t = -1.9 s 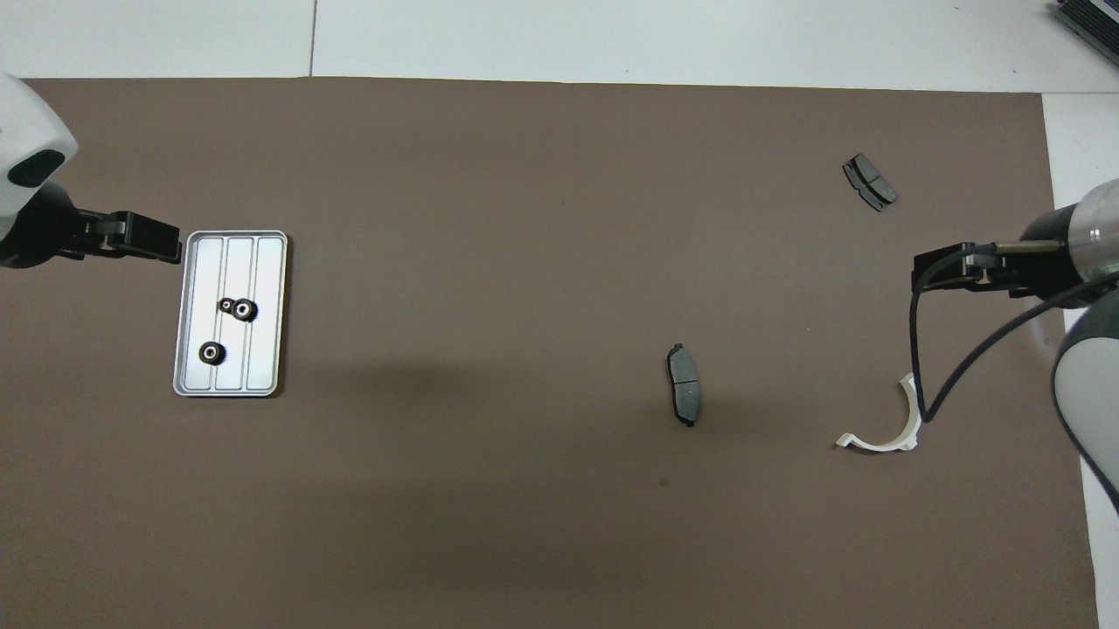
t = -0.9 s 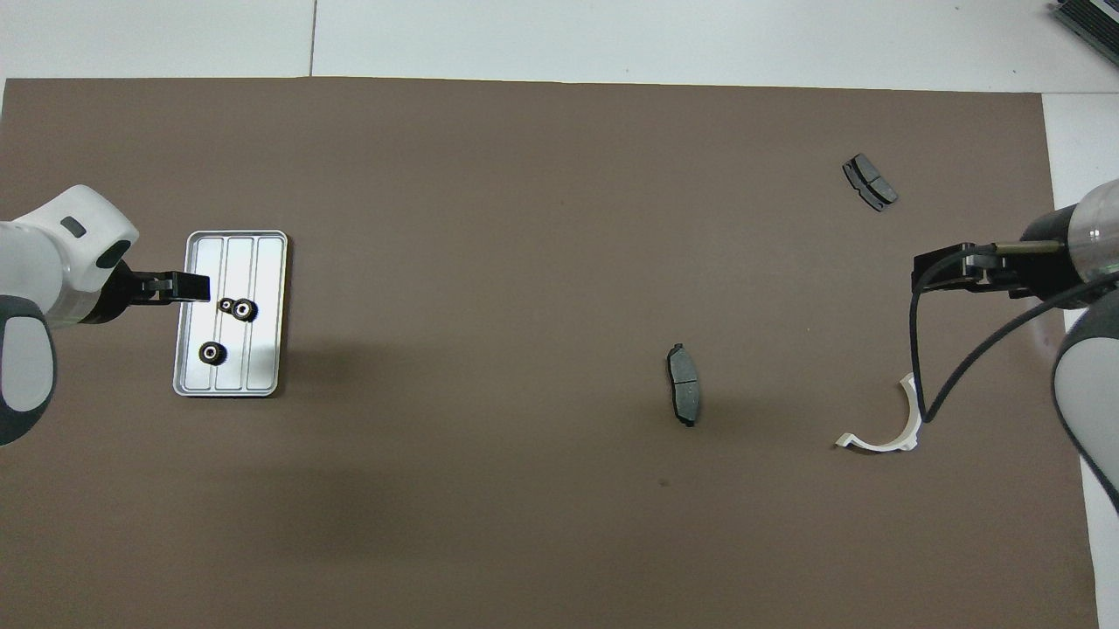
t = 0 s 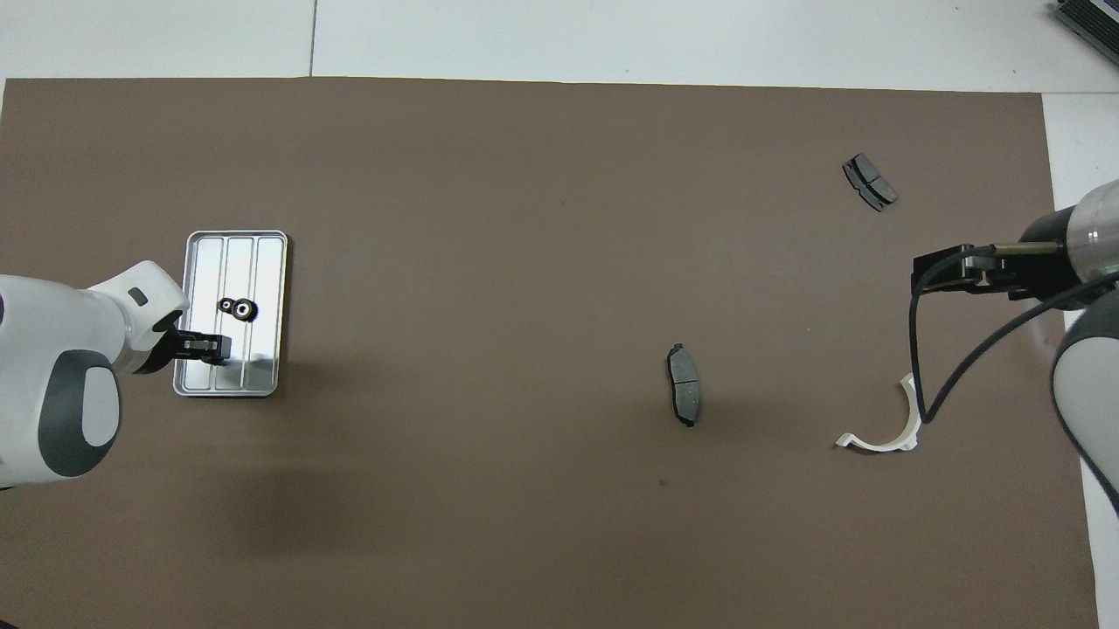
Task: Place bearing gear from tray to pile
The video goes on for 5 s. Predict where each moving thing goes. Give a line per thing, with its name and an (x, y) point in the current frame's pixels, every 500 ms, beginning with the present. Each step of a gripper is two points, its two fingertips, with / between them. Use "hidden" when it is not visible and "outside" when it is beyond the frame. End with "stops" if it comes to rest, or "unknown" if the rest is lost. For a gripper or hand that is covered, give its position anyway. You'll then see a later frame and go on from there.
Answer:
black bearing gear: (212, 353) (212, 353) (212, 353) (212, 353) (280, 321) (394, 318) (499, 354) (498, 379) (498, 379) (498, 379) hidden
robot's left gripper: (222, 346)/(184, 345) (229, 345)/(187, 344) (235, 351)/(199, 350) (229, 351)/(206, 350) (224, 318)/(200, 320) (395, 326)/(372, 334) (495, 368)/(473, 376) (511, 348)/(455, 370) (346, 267)/(284, 289) (240, 284)/(177, 293) (246, 294)/(197, 315)
robot's right gripper: (1011, 287)/(919, 283) (1010, 288)/(919, 283) (1010, 288)/(919, 284) (1010, 288)/(919, 284) (1006, 293)/(915, 288) (1003, 292)/(913, 288) (1000, 294)/(911, 289) (898, 296)/(812, 291) (712, 316)/(637, 307) (603, 348)/(538, 331) (539, 380)/(480, 358)

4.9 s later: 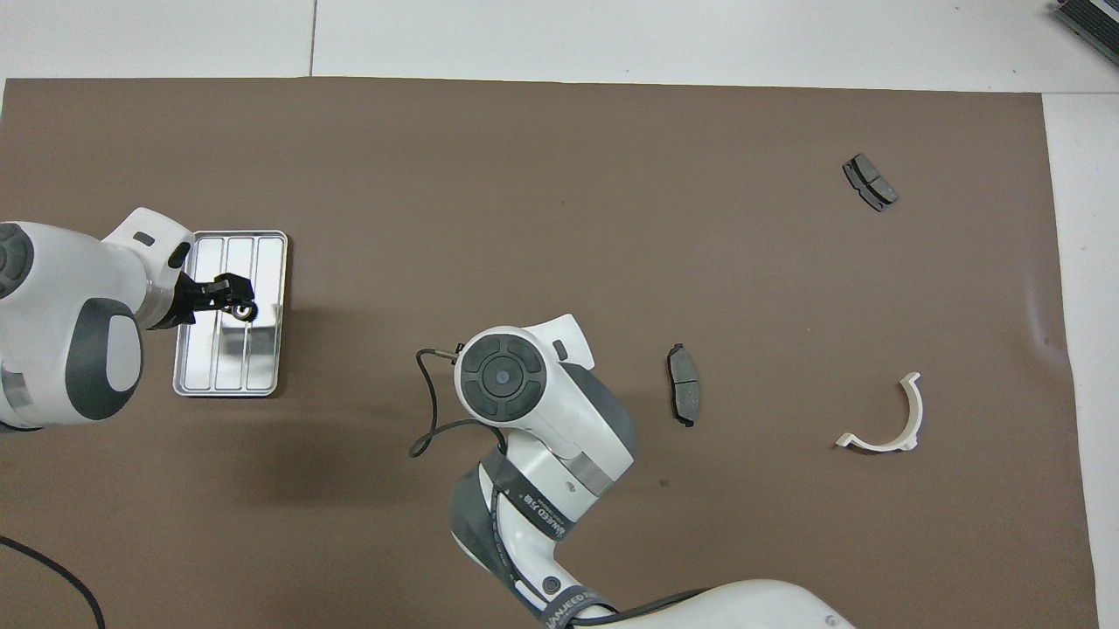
black bearing gear: (245, 309) (245, 309) (245, 309) (245, 309) (245, 309) (245, 309) (245, 309) (260, 303) (350, 284) (454, 296) (516, 345)
robot's left gripper: (244, 297)/(192, 314) (261, 288)/(222, 322) (266, 298)/(241, 323) (258, 303)/(245, 316) (255, 301)/(243, 314) (255, 296)/(234, 318) (252, 294)/(233, 314) (252, 291)/(237, 307) (306, 271)/(290, 288) (452, 306)/(433, 320) (510, 349)/(483, 361)
robot's right gripper: (543, 381)/(484, 359) (532, 382)/(475, 362) (527, 381)/(482, 365) (521, 375)/(494, 366) (532, 361)/(511, 355) (633, 335)/(610, 329) (751, 318)/(728, 314) (858, 315)/(834, 313) (899, 317)/(876, 316) (907, 319)/(870, 317) (911, 289)/(847, 288)

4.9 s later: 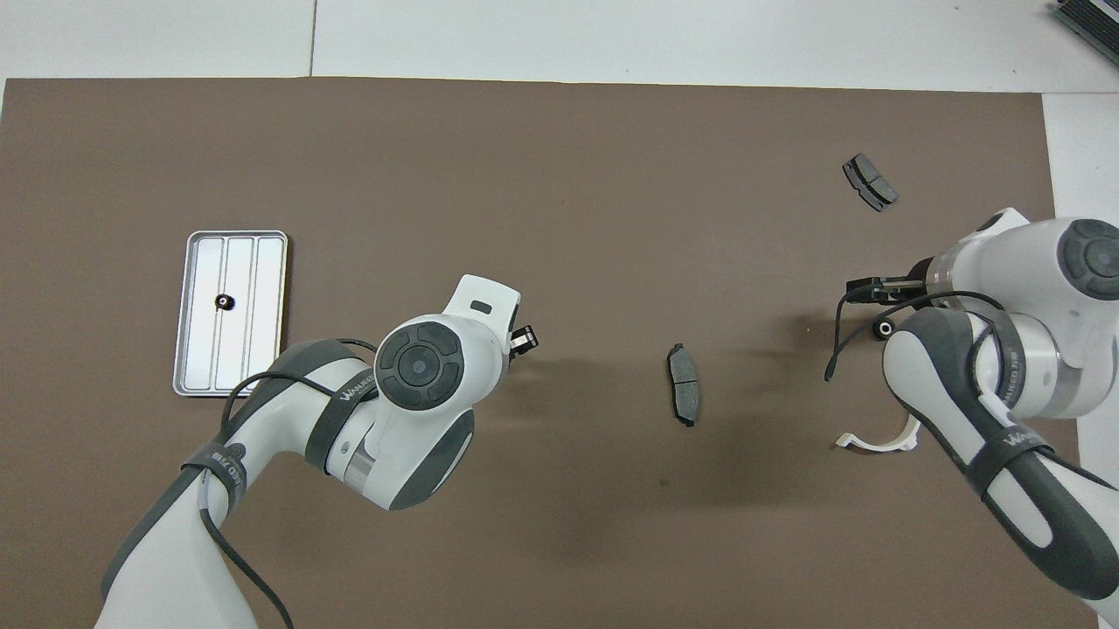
black bearing gear: (521, 342) (495, 360) (495, 360) (495, 360) hidden hidden hidden hidden hidden hidden hidden
small black bearing gear: (224, 302) (224, 302) (224, 302) (224, 302) (224, 302) (224, 302) (224, 302) (236, 295) (289, 275) (405, 289) (494, 320)
robot's left gripper: (506, 348)/(485, 358) (509, 328)/(457, 353) (359, 264)/(307, 289) (251, 287)/(195, 296) (226, 294)/(183, 298) (237, 298)/(201, 301) (234, 298)/(215, 300) (232, 296)/(216, 297) (290, 277)/(275, 281) (395, 289)/(381, 295) (494, 335)/(479, 340)
robot's right gripper: (918, 296)/(855, 294) (849, 273)/(784, 265) (698, 299)/(634, 287) (581, 323)/(517, 311) (534, 346)/(474, 338) (512, 357)/(469, 353) (506, 356)/(472, 353) (510, 351)/(479, 349) (519, 334)/(496, 333) (632, 301)/(609, 297) (760, 321)/(738, 319)

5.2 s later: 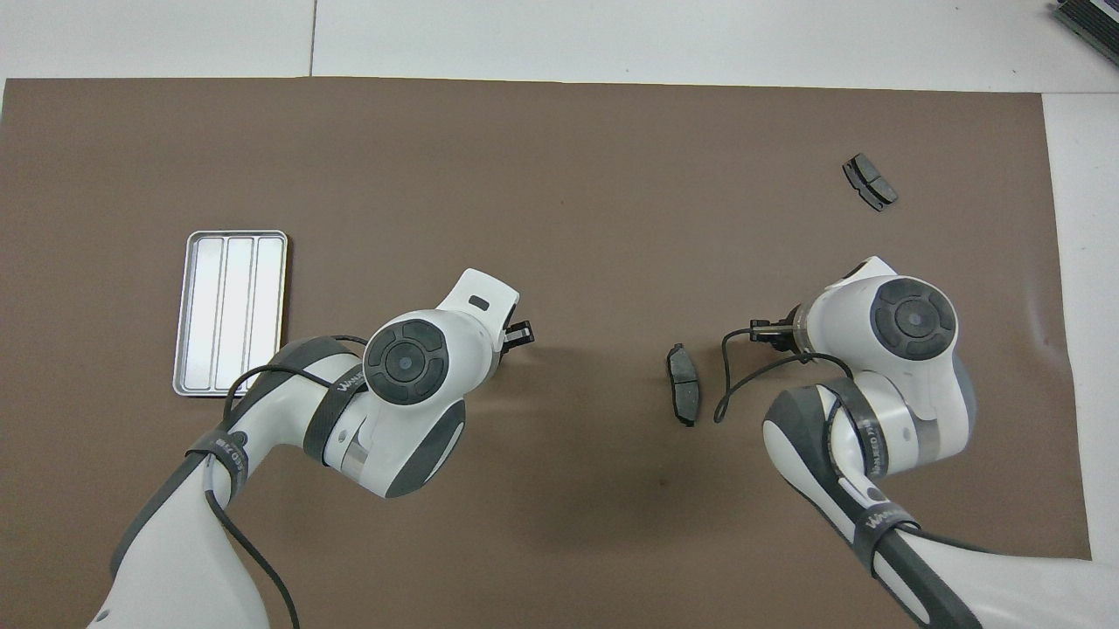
small black bearing gear: (521, 334) (493, 349) (493, 349) (493, 349) hidden hidden hidden hidden hidden hidden hidden
robot's left gripper: (508, 335)/(477, 345) (436, 261)/(378, 289) (294, 271)/(223, 289) (194, 286)/(107, 309) (144, 294)/(49, 309) (162, 295)/(69, 307) (177, 303)/(84, 314) (162, 302)/(70, 315) (151, 302)/(58, 316) stops
robot's right gripper: (795, 334)/(772, 333) (827, 344)/(785, 344) (785, 321)/(721, 320) (664, 334)/(599, 332) (575, 341)/(510, 338) (528, 344)/(467, 342) (510, 346)/(465, 346) (510, 349)/(474, 349) (498, 345)/(483, 345) (573, 290)/(558, 288) (728, 251)/(712, 250)

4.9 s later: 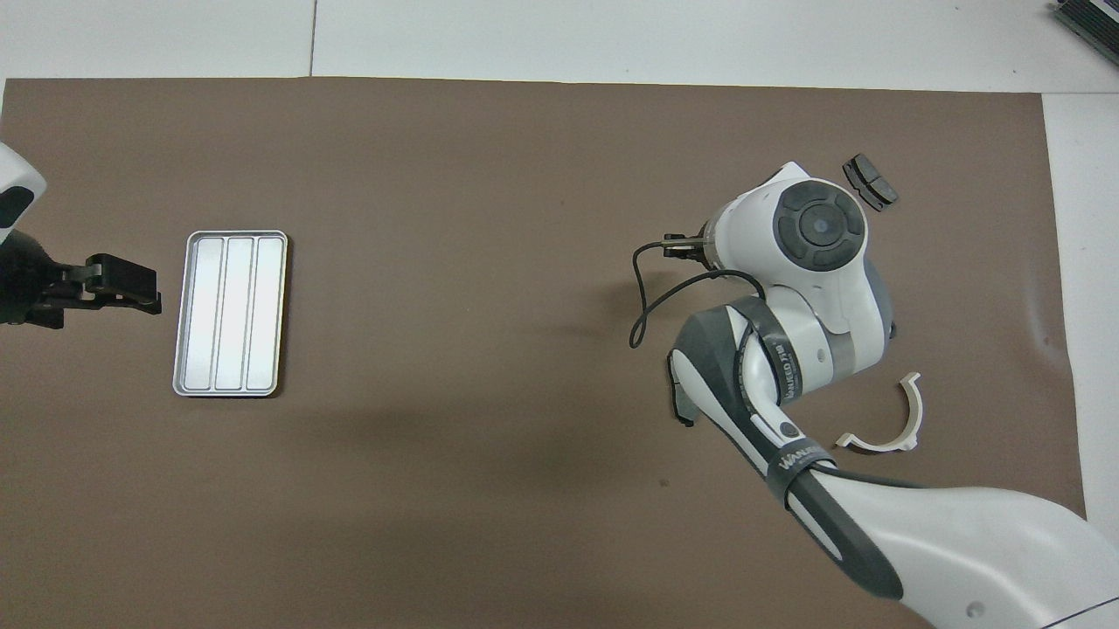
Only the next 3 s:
robot's right gripper: (708, 250)/(692, 249) (812, 249)/(797, 248) (829, 248)/(801, 246) (891, 236)/(828, 228) (1012, 276)/(929, 265) outside/(1024, 251) (1090, 291)/(997, 280)

